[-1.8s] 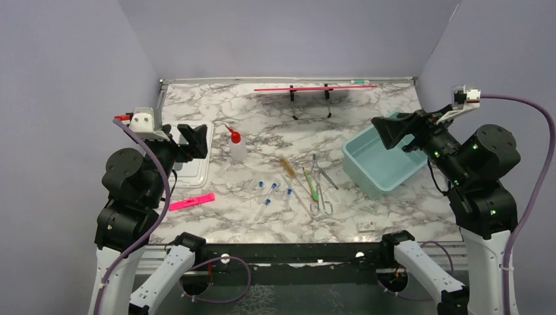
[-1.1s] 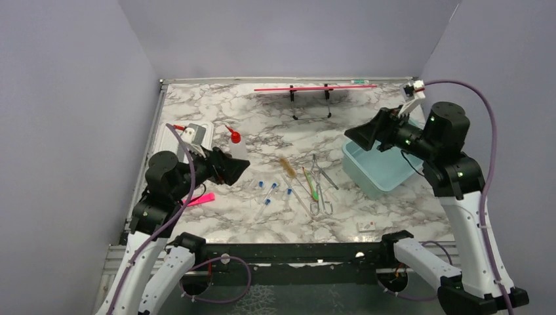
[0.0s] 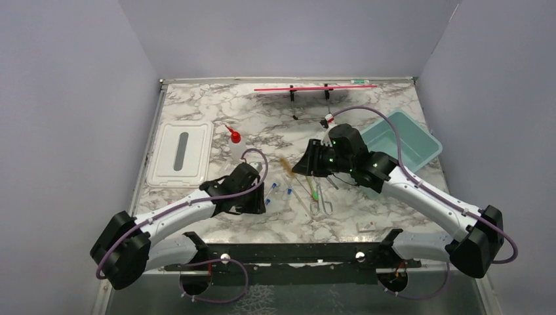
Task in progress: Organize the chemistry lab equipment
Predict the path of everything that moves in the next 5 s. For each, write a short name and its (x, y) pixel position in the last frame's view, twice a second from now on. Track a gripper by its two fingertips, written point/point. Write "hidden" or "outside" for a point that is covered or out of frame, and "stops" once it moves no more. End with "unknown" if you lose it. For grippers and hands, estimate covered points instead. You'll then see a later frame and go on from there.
blue-capped test tube: (261, 210) (262, 210) (270, 189) (275, 179) (277, 176) (278, 175) hidden hidden hidden hidden hidden
robot's left gripper: (255, 209)/(265, 210) (263, 210)/(267, 211) (268, 203)/(270, 203) (274, 178)/(276, 179) (278, 176)/(279, 177) (278, 177)/(279, 178) (229, 152)/(250, 157) (177, 127)/(203, 124) (190, 122)/(219, 122) (173, 119)/(204, 116) (172, 119)/(203, 116)
robot's right gripper: (293, 170)/(300, 170) (295, 171)/(300, 172) (298, 171)/(304, 172) (282, 167)/(291, 168) (277, 166)/(283, 167) (278, 169)/(280, 170) (274, 164)/(276, 163) (240, 172)/(242, 171) (235, 170)/(237, 168) (238, 175)/(240, 174) (238, 179)/(240, 176)

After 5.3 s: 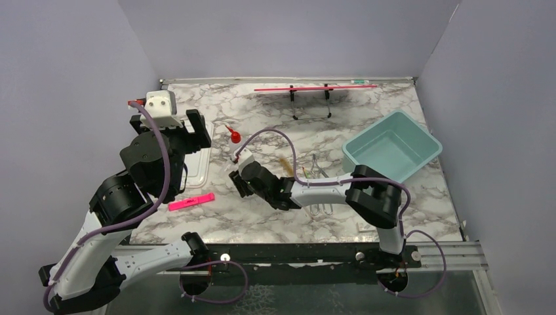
blue-capped test tube: hidden hidden (287, 199) (287, 199) (285, 190) (280, 153) (279, 148) (274, 149) (272, 152) (271, 154) (269, 149)
robot's left gripper: (171, 119)/(203, 116) (180, 121)/(211, 119) (215, 146)/(245, 149) (220, 154)/(249, 157) (224, 159)/(252, 162) (256, 156)/(274, 161) (275, 152)/(283, 154) (274, 156)/(275, 157) (273, 156)/(275, 158) (271, 159)/(273, 161) (256, 151)/(272, 163)
robot's right gripper: (235, 183)/(244, 175) (240, 175)/(256, 169) (284, 191)/(295, 193) (287, 196)/(294, 197) (285, 191)/(287, 191) (279, 146)/(281, 146) (279, 143)/(280, 143) (277, 143)/(285, 144) (272, 144)/(282, 144) (274, 147)/(277, 147) (272, 144)/(275, 144)

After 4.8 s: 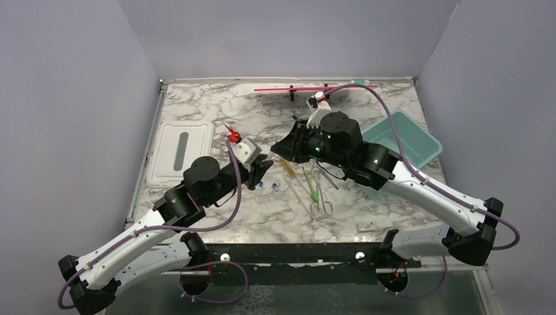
blue-capped test tube: (270, 154) (266, 145) (254, 162) (246, 174) (246, 175) (246, 175) (246, 176) (246, 176) hidden hidden hidden
robot's left gripper: (268, 156)/(273, 161) (221, 134)/(244, 144) (197, 113)/(225, 115) (204, 94)/(233, 95) (205, 93)/(235, 95) (205, 93)/(235, 95) (204, 93)/(234, 94) (199, 95)/(229, 96) (185, 113)/(215, 112) (158, 111)/(189, 107) (156, 114)/(187, 109)
robot's right gripper: (273, 146)/(276, 146) (263, 142)/(265, 140) (249, 167)/(250, 164) (243, 175)/(243, 173) (242, 175)/(242, 172) (242, 174)/(243, 172) (243, 178)/(244, 175) (245, 181)/(251, 168) (231, 174)/(246, 162) (233, 176)/(252, 165) (233, 178)/(253, 166)

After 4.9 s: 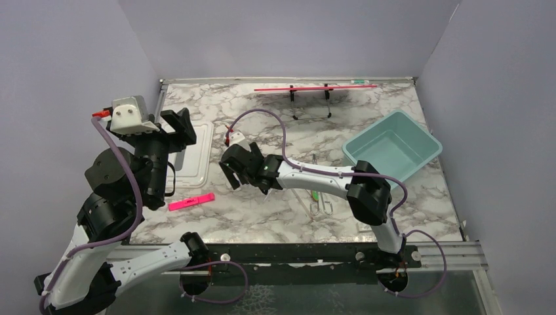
blue-capped test tube: (268, 193) (268, 193) (268, 193) (268, 193) (268, 193) (268, 193) (270, 189) (276, 169) (283, 149) stops
robot's left gripper: (156, 113)/(188, 108) (157, 115)/(188, 110) (157, 115)/(188, 111) (158, 115)/(189, 111) (164, 118)/(195, 114) (205, 146)/(234, 146) (211, 155)/(239, 155) (224, 170)/(249, 170) (263, 169)/(281, 172) (278, 151)/(291, 156) (284, 153)/(285, 154)
robot's right gripper: (234, 177)/(253, 166) (232, 183)/(251, 170) (234, 178)/(254, 168) (241, 181)/(260, 171) (248, 171)/(265, 167) (271, 183)/(283, 184) (270, 187)/(278, 188) (277, 184)/(279, 185) (282, 140)/(284, 140) (284, 136)/(286, 136) (280, 141)/(288, 140)

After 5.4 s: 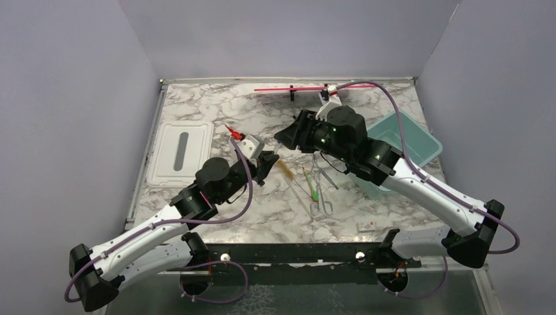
blue-capped test tube: (276, 147) hidden hidden hidden (249, 163) (248, 169) stops
robot's left gripper: (277, 154)/(278, 155) (275, 156)/(277, 157) (256, 151)/(272, 161) (203, 128)/(229, 131) (209, 83)/(239, 84) (208, 77)/(239, 80) (210, 80)/(241, 83) (209, 80)/(241, 83) (207, 84)/(238, 87) (202, 104)/(232, 105) (222, 140)/(237, 141)
robot's right gripper: (276, 135)/(287, 137) (276, 142)/(281, 143) (274, 142)/(277, 142) (258, 151)/(260, 149) (244, 164)/(245, 162) (245, 170)/(245, 167) (245, 171)/(245, 169) (243, 172)/(244, 166) (245, 168)/(248, 156) (254, 156)/(262, 146) (267, 171)/(271, 171)

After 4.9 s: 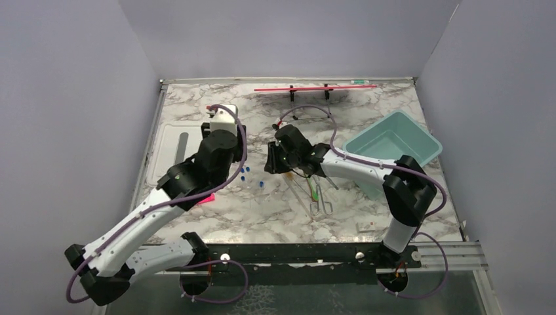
robot's left gripper: (222, 136)/(241, 137) (232, 145)/(235, 145) (239, 159)/(241, 159) (243, 163)/(244, 163) (245, 170)/(246, 169) (237, 161)/(242, 160) (235, 169)/(235, 169) (240, 173)/(240, 173) (243, 173)/(243, 173) (233, 162)/(235, 162) (222, 146)/(229, 145)
robot's right gripper: (266, 169)/(270, 168) (276, 184)/(278, 185) (278, 188)/(280, 188) (279, 188)/(280, 188) (279, 188)/(280, 188) (279, 188)/(280, 188) (279, 188)/(280, 188) (279, 188)/(280, 188) (279, 188)/(280, 188) (267, 190)/(272, 190) (258, 193)/(266, 193)

